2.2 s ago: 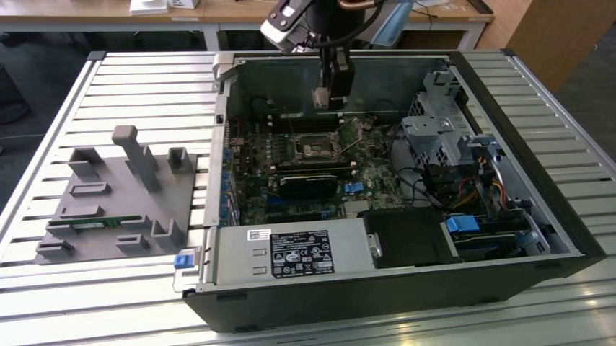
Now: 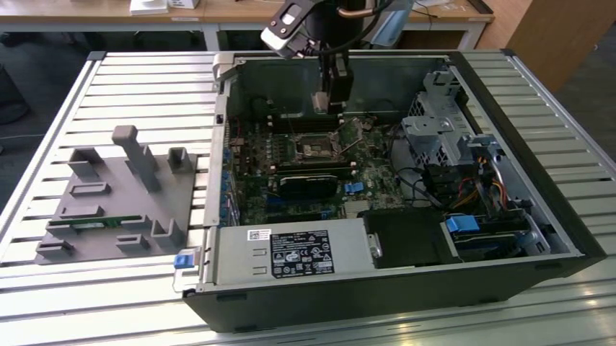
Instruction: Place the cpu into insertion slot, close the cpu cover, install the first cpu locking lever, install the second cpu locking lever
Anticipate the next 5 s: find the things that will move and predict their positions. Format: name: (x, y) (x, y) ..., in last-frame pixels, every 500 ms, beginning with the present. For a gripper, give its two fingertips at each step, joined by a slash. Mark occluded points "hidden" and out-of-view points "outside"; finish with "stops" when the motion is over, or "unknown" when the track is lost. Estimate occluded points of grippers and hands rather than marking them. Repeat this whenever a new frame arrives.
silver CPU chip: (323, 103) (323, 104) (323, 105) (323, 106) (322, 108) (322, 109) (321, 110) (320, 112) (319, 114) stops
gripper: (333, 120)/(329, 102) (333, 121)/(328, 103) (333, 122)/(328, 104) (333, 123)/(328, 105) (333, 124)/(328, 106) (332, 126)/(327, 107) (332, 127)/(327, 108) (331, 129)/(325, 111) (329, 131)/(324, 112) stops

